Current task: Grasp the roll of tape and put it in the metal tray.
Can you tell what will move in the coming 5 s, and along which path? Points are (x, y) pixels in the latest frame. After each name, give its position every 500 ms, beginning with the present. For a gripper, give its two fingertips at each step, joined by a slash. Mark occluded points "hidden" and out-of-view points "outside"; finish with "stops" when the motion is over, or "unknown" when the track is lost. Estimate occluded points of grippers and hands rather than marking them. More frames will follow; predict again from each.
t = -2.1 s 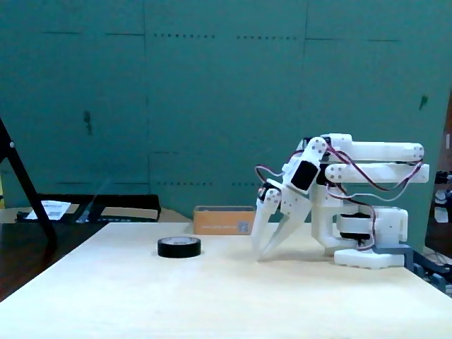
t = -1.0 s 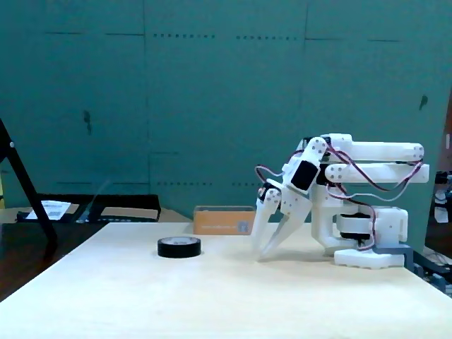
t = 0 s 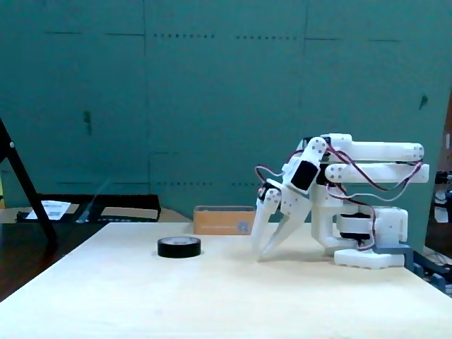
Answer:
white robot gripper: (255, 256)/(258, 260) (255, 256)/(258, 260) (255, 256)/(258, 260) (255, 256)/(258, 260) (255, 256)/(258, 260) (241, 204)/(244, 209) (226, 142)/(229, 148) (224, 88)/(227, 95) (214, 160)/(219, 164) (204, 231)/(210, 232) (195, 234)/(207, 235)

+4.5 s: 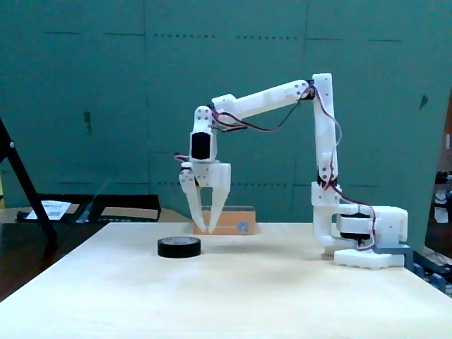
black tape roll: (179, 247) (179, 247) (179, 247) (179, 247) (179, 247) (174, 236) (181, 187) (214, 183) (231, 198) (230, 203) (230, 210)
white robot gripper: (204, 231)/(210, 232) (195, 234)/(207, 235) (185, 239)/(203, 241) (181, 250)/(205, 251) (186, 252)/(209, 254) (183, 242)/(198, 244) (189, 193)/(198, 197) (220, 187)/(226, 191) (236, 202)/(242, 205) (208, 165)/(216, 172) (163, 103)/(172, 118)

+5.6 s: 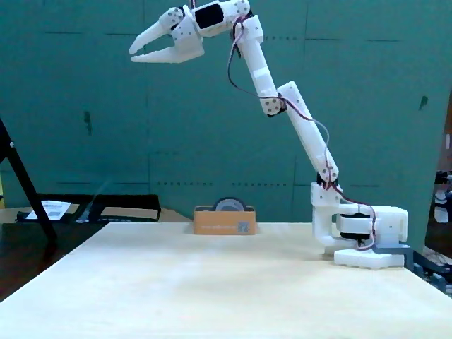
white robot gripper: (130, 53)/(131, 59) outside (252, 39)/(253, 46) (247, 99)/(249, 105) (238, 199)/(242, 204) (241, 231)/(245, 235) (247, 246)/(251, 249) (249, 251)/(254, 255) stops

